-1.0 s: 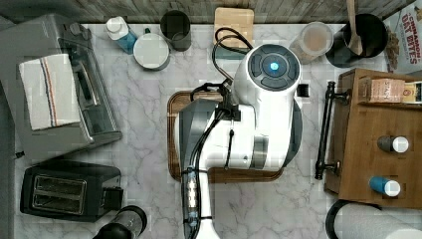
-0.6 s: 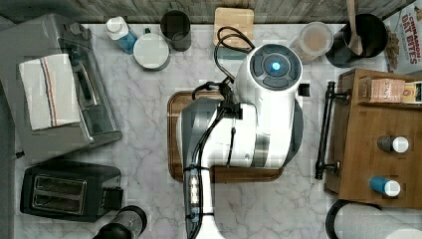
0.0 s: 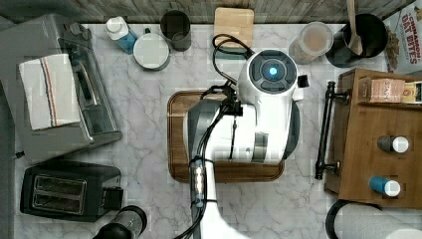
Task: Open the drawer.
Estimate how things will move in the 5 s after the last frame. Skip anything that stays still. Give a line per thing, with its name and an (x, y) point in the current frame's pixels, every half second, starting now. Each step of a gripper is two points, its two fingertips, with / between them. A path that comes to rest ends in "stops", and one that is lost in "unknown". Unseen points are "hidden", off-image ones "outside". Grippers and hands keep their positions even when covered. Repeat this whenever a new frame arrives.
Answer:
wooden drawer with black handle: (377, 137) (377, 137) (377, 137) (377, 137) (377, 137) (377, 137) (377, 137) (376, 136) (375, 136) (364, 135) (341, 132)
gripper: (263, 114)/(236, 95) (291, 107)/(263, 95) (328, 112)/(300, 101) (346, 115)/(316, 107) (344, 121)/(314, 115) (342, 123)/(313, 118) (335, 129)/(308, 122) (329, 129)/(302, 122) (325, 128)/(299, 123) (315, 129)/(290, 121) (293, 126)/(268, 117)

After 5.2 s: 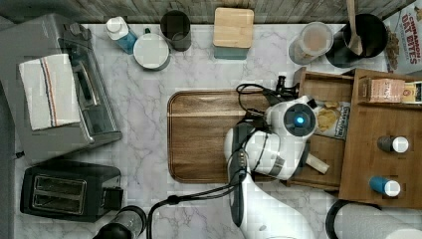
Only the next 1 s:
wooden drawer with black handle: (330, 131) (316, 128) (314, 128)
gripper: (280, 124)/(255, 115) (262, 120)/(237, 110) (262, 120)/(238, 110)

